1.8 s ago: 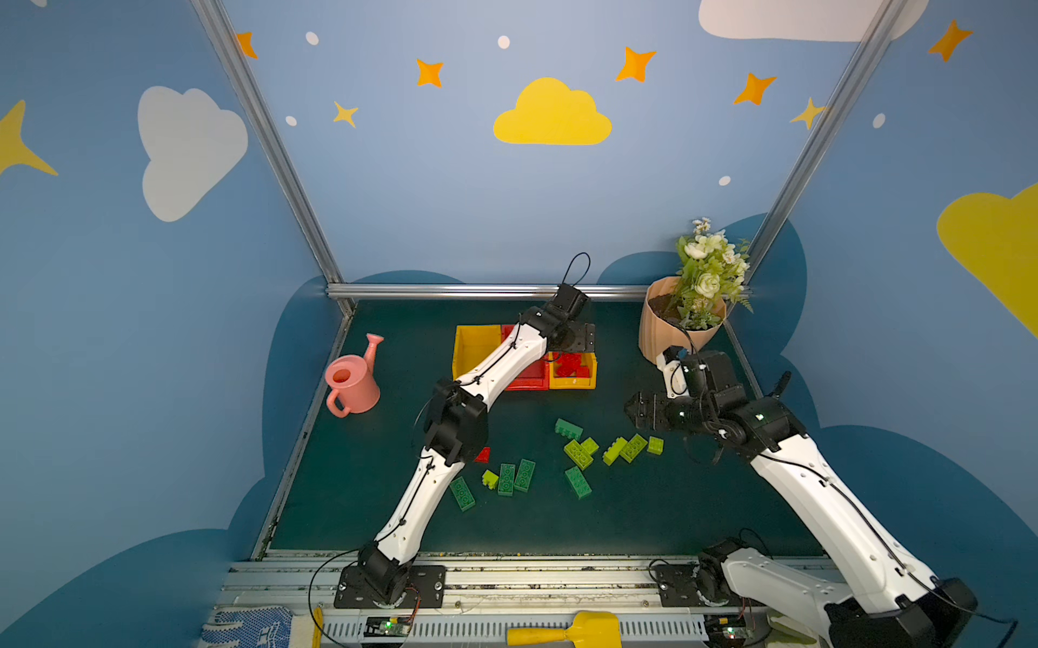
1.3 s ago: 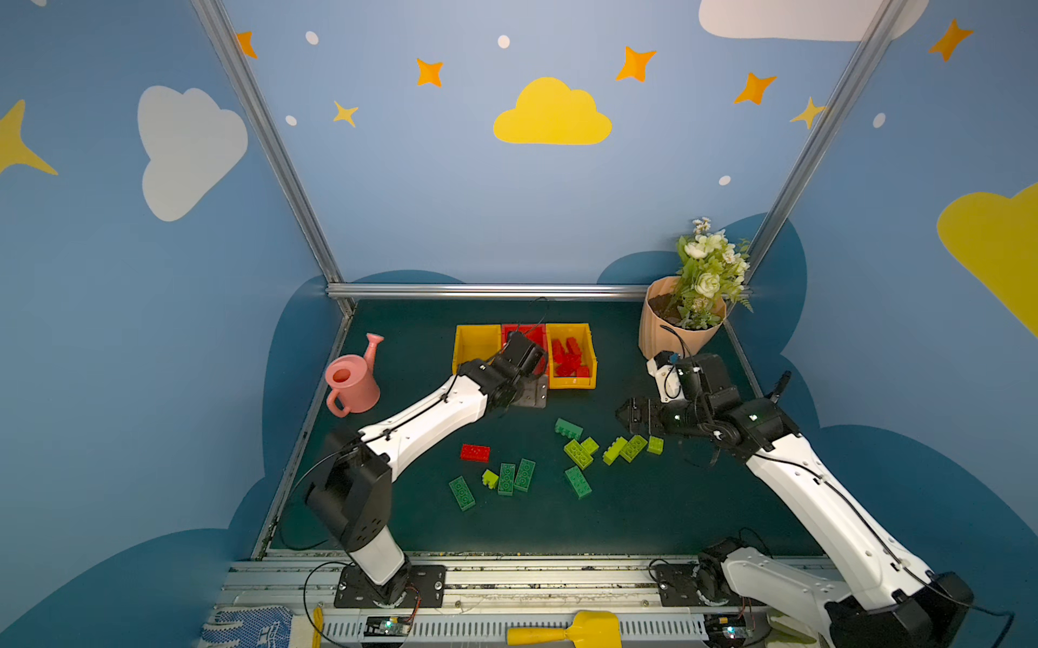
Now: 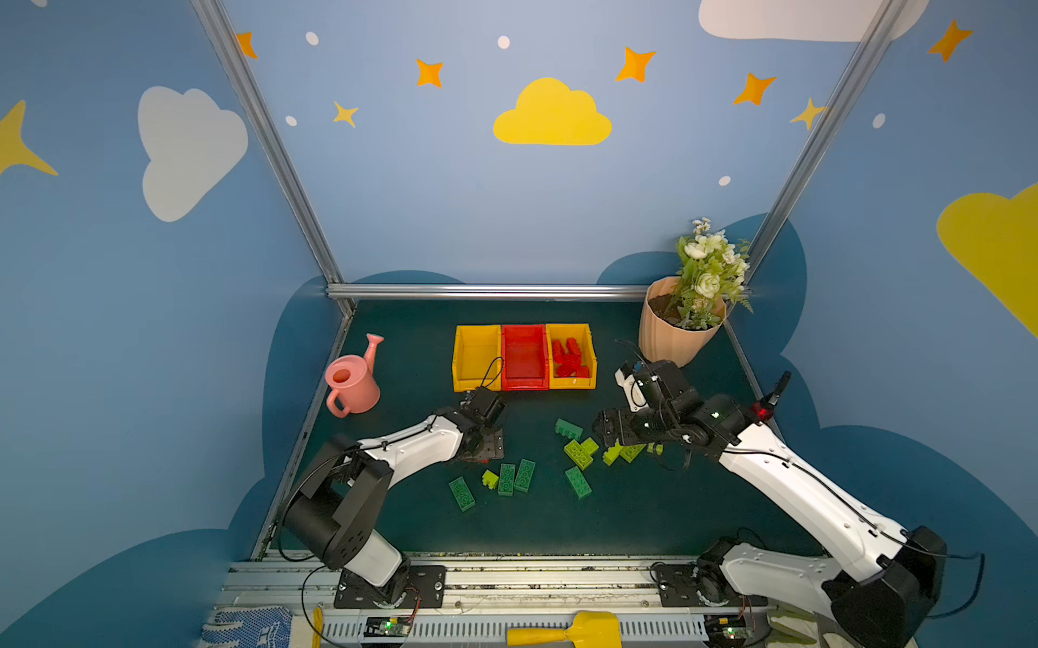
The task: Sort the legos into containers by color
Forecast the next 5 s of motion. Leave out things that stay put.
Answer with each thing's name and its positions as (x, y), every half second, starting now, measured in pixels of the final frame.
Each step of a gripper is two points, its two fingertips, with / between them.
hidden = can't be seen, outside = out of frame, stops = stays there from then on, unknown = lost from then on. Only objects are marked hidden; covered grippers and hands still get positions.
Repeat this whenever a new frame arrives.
red lego brick: (475, 454) (475, 454) hidden (569, 347) hidden (573, 340) stops
left gripper: (500, 434)/(498, 458) (491, 442)/(489, 461) (518, 393)/(515, 410) (563, 347)/(560, 363) (584, 325)/(582, 345) (583, 333)/(580, 356) (543, 388)/(543, 409) (493, 444)/(496, 463) (476, 463)/(479, 482) (467, 477)/(478, 486) (459, 491)/(477, 489)
right gripper: (599, 418)/(603, 444) (599, 418)/(603, 444) (604, 421)/(607, 446) (620, 420)/(623, 446) (631, 420)/(634, 446) (632, 420)/(634, 448) (626, 429)/(626, 457) (611, 439)/(612, 468) (597, 441)/(602, 470) stops

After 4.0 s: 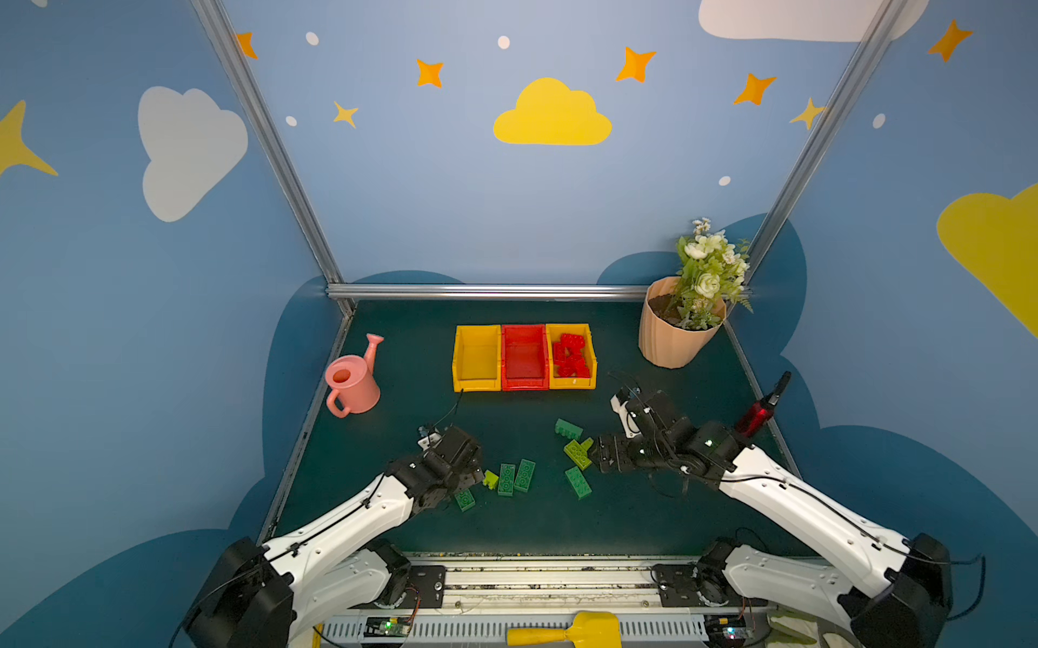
dark green lego brick: (462, 494) (463, 492) (464, 490) hidden (524, 355) (532, 356) hidden (530, 353) stops
left gripper: (475, 463)/(478, 483) (467, 478)/(478, 486) (458, 492)/(477, 489) (483, 443)/(502, 437) (512, 371)/(530, 366) (529, 352)/(550, 345) (539, 346)/(541, 368) (494, 419)/(495, 444) (471, 446)/(474, 473) stops
right gripper: (597, 441)/(602, 470) (596, 439)/(601, 468) (595, 438)/(600, 467) (603, 432)/(606, 461) (613, 427)/(617, 454) (620, 423)/(621, 450) (608, 421)/(611, 449) (580, 424)/(587, 449) (563, 417)/(571, 439) stops

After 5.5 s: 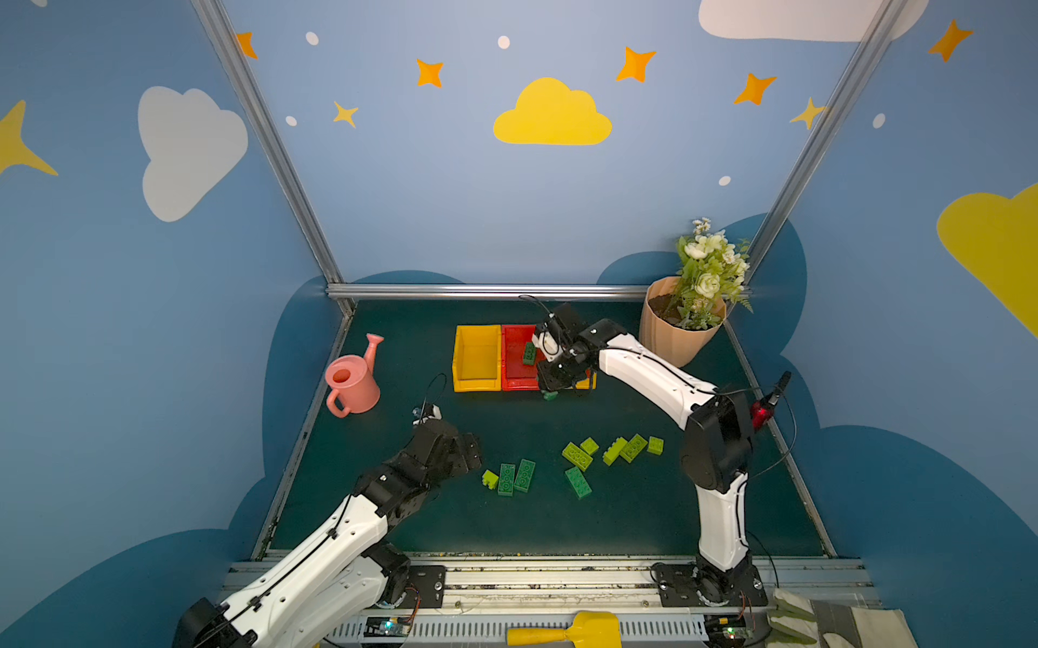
dark green lego brick: (550, 392) (534, 368) (521, 369) (521, 369) (521, 369) (521, 369) (521, 369) (521, 369) (521, 369) hidden (521, 369)
dark green lego brick: (524, 475) (524, 475) (524, 475) (524, 475) hidden (524, 475) (524, 475) (524, 475) hidden hidden (527, 356)
left gripper: (474, 439)/(478, 467) (482, 424)/(487, 452) (488, 420)/(493, 446) (502, 430)/(505, 457) (523, 456)/(523, 480) (547, 460)/(543, 481) (542, 467)/(551, 479) (529, 479)/(547, 485) (522, 479)/(540, 481) (520, 416)/(537, 416) (520, 361)/(539, 359)
right gripper: (542, 384)/(556, 389) (525, 360)/(540, 364) (522, 335)/(530, 353) (541, 353)/(548, 375) (577, 402)/(585, 426) (604, 427)/(610, 454) (613, 431)/(618, 458) (620, 431)/(624, 460) (619, 431)/(624, 460) (618, 428)/(622, 457) (614, 419)/(619, 446)

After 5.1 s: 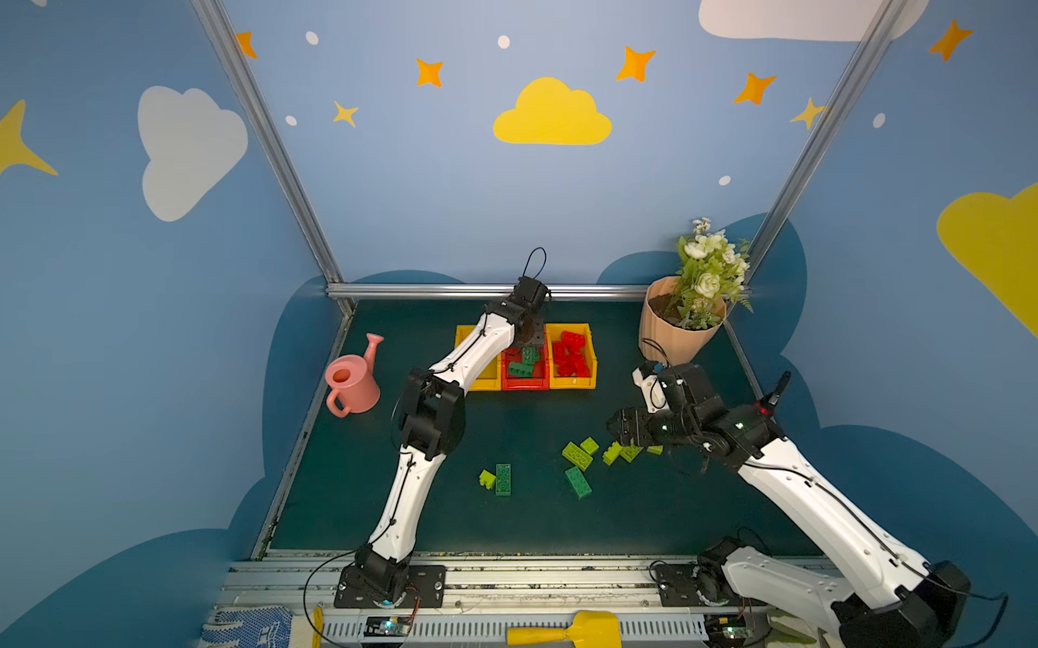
dark green lego brick: (577, 481) (577, 481) (577, 481) hidden (576, 484) (557, 442) (535, 382) (528, 371) stops
left gripper: (521, 347)/(540, 345) (517, 358)/(540, 360) (509, 403)/(509, 432) (478, 442)/(482, 471) (476, 442)/(479, 471) (478, 442)/(481, 471) (480, 439)/(483, 467) (489, 429)/(494, 457) (507, 439)/(510, 466) (526, 455)/(526, 479) (533, 465)/(530, 487)
right gripper: (613, 416)/(618, 442) (611, 414)/(614, 440) (580, 454)/(588, 481) (564, 477)/(576, 498) (561, 483)/(579, 492) (547, 439)/(565, 446) (525, 377)/(543, 384) (525, 359)/(540, 371) (546, 368)/(556, 391) (572, 415)/(582, 440) (584, 420)/(593, 446)

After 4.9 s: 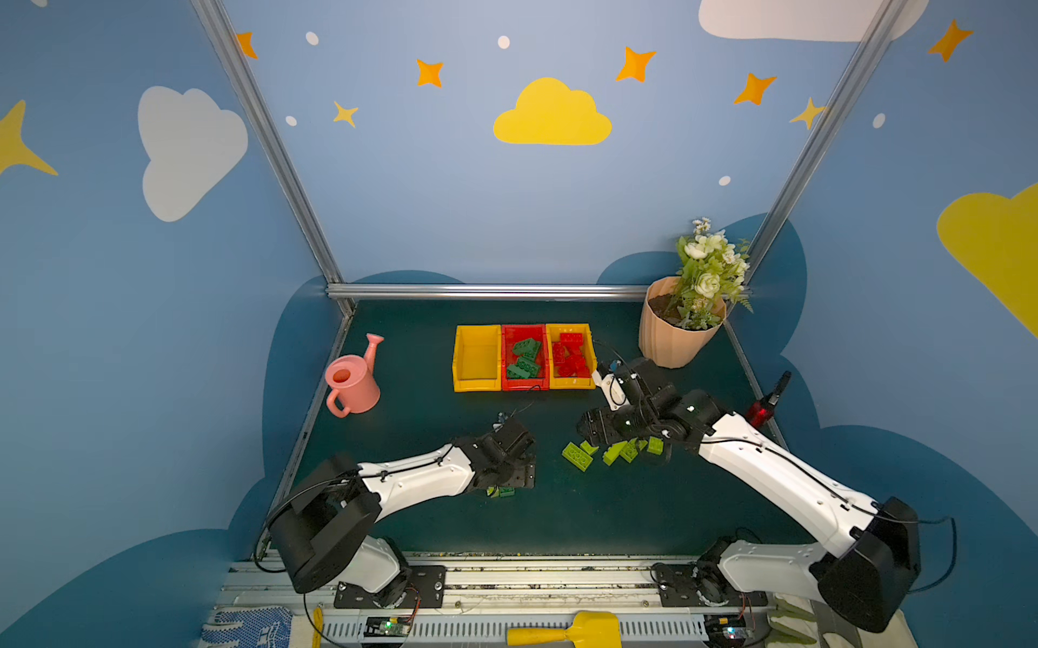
dark green lego brick: (506, 481) (508, 481) (509, 481) (514, 463) (517, 377) (527, 365) (535, 355) stops
left gripper: (534, 463)/(530, 486) (532, 470)/(529, 491) (509, 481)/(527, 487) (509, 464)/(532, 466) (509, 378)/(530, 377) (517, 360)/(536, 358) (525, 348)/(540, 350) (531, 381)/(530, 405) (510, 463)/(515, 480) (487, 498)/(513, 487) (482, 505)/(505, 495)
right gripper: (582, 420)/(592, 446) (589, 421)/(597, 449) (595, 425)/(602, 453) (603, 426)/(609, 455) (609, 427)/(615, 456) (612, 419)/(618, 447) (614, 415)/(619, 442) (610, 427)/(615, 455) (597, 443)/(605, 472) (598, 448)/(607, 478) (599, 452)/(607, 481)

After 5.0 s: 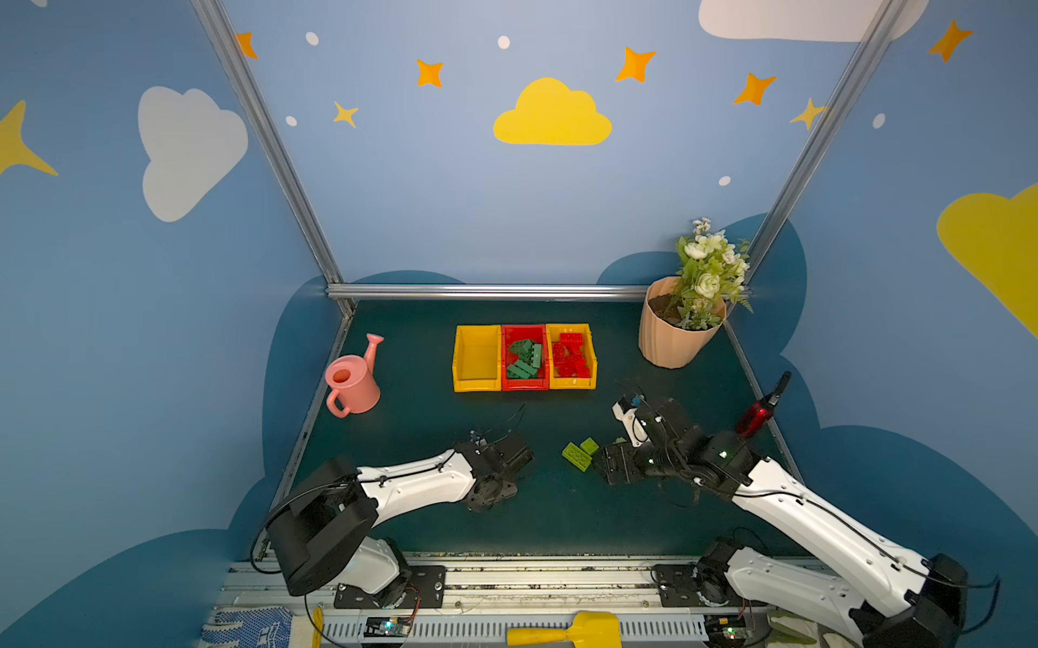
left gripper: (482, 505)/(504, 496) (491, 489)/(513, 480) (471, 398)/(491, 388) (473, 353)/(494, 344) (513, 344)/(517, 358) (552, 403)/(545, 427) (589, 447)/(576, 471) (605, 458)/(592, 478) (599, 458)/(587, 475) (577, 448)/(567, 463) (511, 377)/(508, 392)
right gripper: (599, 452)/(607, 481) (603, 450)/(610, 481) (601, 441)/(607, 469) (590, 422)/(598, 450) (598, 422)/(604, 451) (628, 448)/(631, 477) (648, 465)/(653, 496) (652, 467)/(655, 497) (649, 464)/(654, 494) (643, 456)/(648, 487) (615, 428)/(618, 457)

